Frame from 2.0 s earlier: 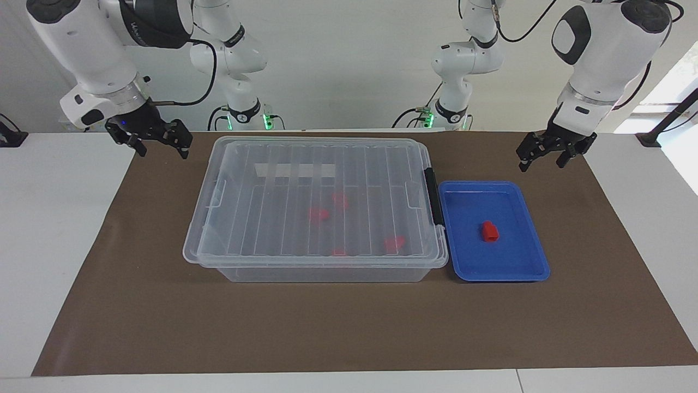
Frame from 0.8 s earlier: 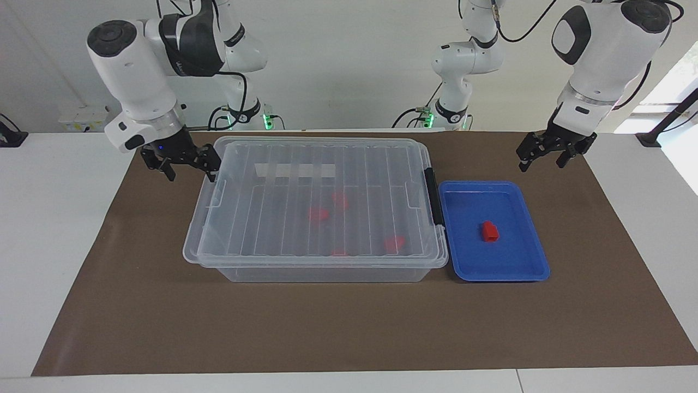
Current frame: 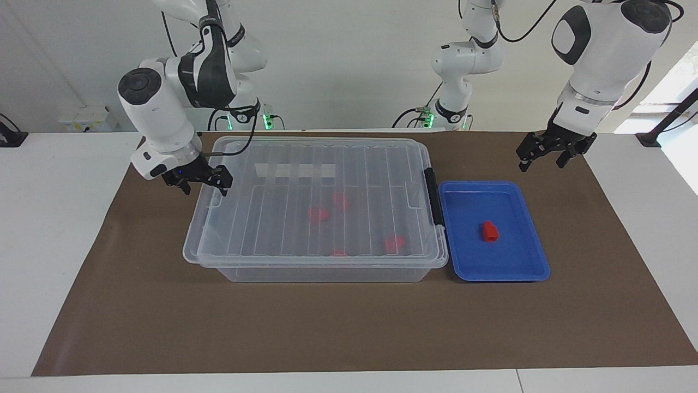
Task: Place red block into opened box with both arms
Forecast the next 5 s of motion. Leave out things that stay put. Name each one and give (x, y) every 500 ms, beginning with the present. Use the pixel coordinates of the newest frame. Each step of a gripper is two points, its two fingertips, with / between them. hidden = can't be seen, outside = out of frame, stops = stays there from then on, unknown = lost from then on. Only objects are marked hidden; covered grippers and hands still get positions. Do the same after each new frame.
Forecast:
clear plastic lid: (317, 199) (317, 199) (298, 199) (288, 198) (281, 198) (276, 198) (270, 198) (262, 196) (257, 196) (253, 196) (247, 196)
robot's left gripper: (526, 168)/(561, 164) (526, 168)/(561, 164) (526, 168)/(561, 164) (526, 168)/(561, 164) (526, 168)/(561, 164) (526, 167)/(560, 162) (518, 181)/(552, 177) (492, 205)/(523, 202) (481, 234)/(510, 231) (480, 235)/(500, 233) (492, 228)/(502, 227)
robot's right gripper: (190, 192)/(224, 193) (178, 190)/(212, 191) (157, 189)/(191, 189) (149, 189)/(183, 188) (141, 188)/(175, 187) (135, 188)/(169, 186) (130, 187)/(164, 185) (124, 185)/(158, 184) (117, 185)/(152, 184) (113, 185)/(148, 183) (107, 184)/(143, 182)

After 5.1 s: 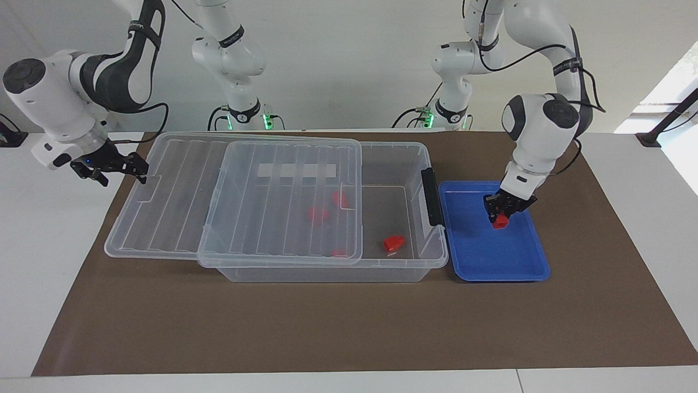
red block: (499, 219) (473, 200) (434, 197) (394, 205) (392, 209) stops
robot's left gripper: (493, 225)/(504, 224) (476, 202)/(488, 200) (412, 200)/(424, 198) (389, 209)/(400, 207) (384, 212)/(394, 211) (379, 214)/(400, 212) (385, 195)/(415, 192) (420, 177)/(451, 172) (479, 187)/(513, 182) (496, 184)/(531, 179) (505, 179)/(540, 174)
robot's right gripper: (107, 183)/(142, 181) (105, 183)/(141, 181) (103, 183)/(139, 180) (97, 181)/(134, 178) (124, 164)/(164, 160) (146, 142)/(186, 140) (160, 146)/(199, 144) (156, 145)/(196, 144) (149, 146)/(183, 145) (129, 167)/(131, 167) (115, 196)/(115, 196)

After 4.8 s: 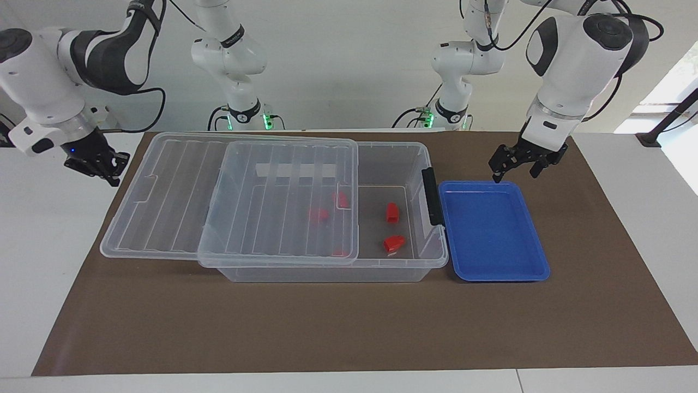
clear plastic lid: (242, 196) (243, 196) (251, 197) (267, 198) (279, 198) (286, 198) (298, 198) (304, 198) (305, 198) (309, 198) (312, 198)
robot's left gripper: (498, 180)/(532, 174) (505, 178)/(540, 174) (510, 178)/(545, 174) (509, 177)/(545, 174) (512, 175)/(548, 172) stops
robot's right gripper: (115, 183)/(116, 183) (123, 201)/(123, 201) (130, 203)/(131, 203) (147, 205)/(147, 205) (161, 205)/(161, 205) (173, 203)/(173, 203) (183, 202)/(183, 202) (190, 202)/(190, 202) (190, 202)/(190, 202) (194, 201)/(194, 201) (197, 201)/(197, 201)

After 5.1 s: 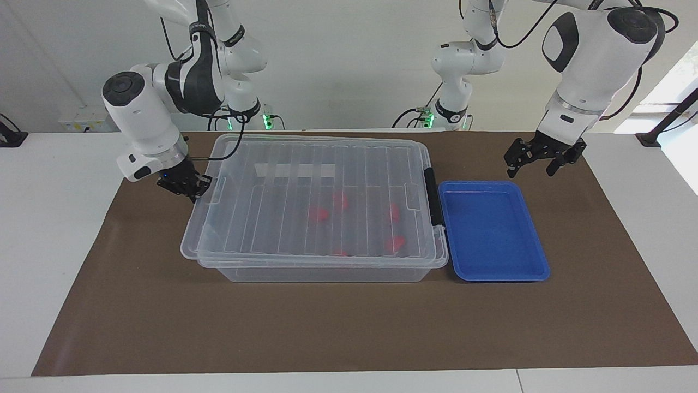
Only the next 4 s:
robot's right gripper: (197, 201)/(198, 201) (198, 200)/(198, 200) (198, 200)/(198, 200) (185, 174)/(185, 174) (169, 152)/(189, 153) (158, 153)/(194, 155) (153, 152)/(190, 155) (150, 150)/(188, 153) (145, 153)/(183, 156)

